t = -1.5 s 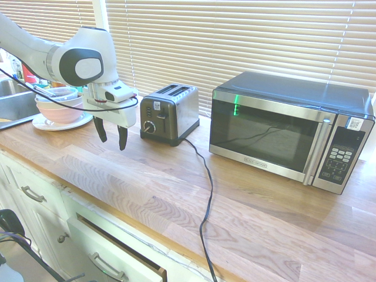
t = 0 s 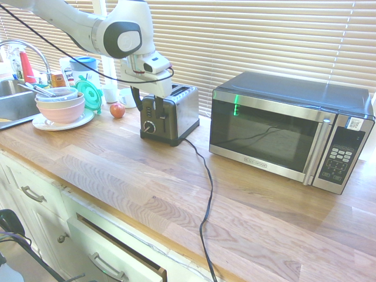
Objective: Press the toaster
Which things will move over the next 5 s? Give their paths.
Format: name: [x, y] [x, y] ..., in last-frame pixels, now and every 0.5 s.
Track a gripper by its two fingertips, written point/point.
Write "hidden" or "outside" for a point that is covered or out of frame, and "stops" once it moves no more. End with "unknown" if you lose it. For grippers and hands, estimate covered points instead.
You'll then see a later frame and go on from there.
gripper: [159, 114]/[142, 107] [169, 104]/[152, 97] [178, 105]/[161, 97] [177, 106]/[160, 98] [176, 121]/[159, 114] [179, 115]/[161, 108] [175, 114]/[160, 109] [170, 109]/[162, 106] [162, 105]/[159, 104] [163, 110]/[163, 110] [162, 109]/[162, 109]

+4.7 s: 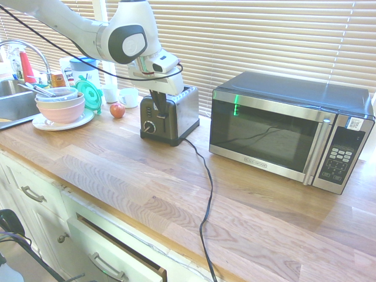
black toaster lever: [161, 116] [161, 116] [161, 119] [162, 124] [162, 127] stops
gripper: [163, 110]/[163, 110] [161, 109]/[161, 109] [162, 113]/[162, 113] [162, 118]/[162, 118] [163, 121]/[163, 121] [162, 125]/[162, 125] [162, 125]/[162, 125] [162, 125]/[162, 125] [165, 119]/[165, 119] [141, 131]/[141, 131] [132, 141]/[132, 141]

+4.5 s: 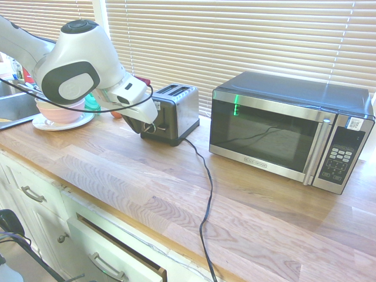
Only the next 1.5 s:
gripper: [140, 131]/[140, 131] [132, 142]/[132, 142] [135, 131]/[135, 131] [135, 130]/[135, 130]

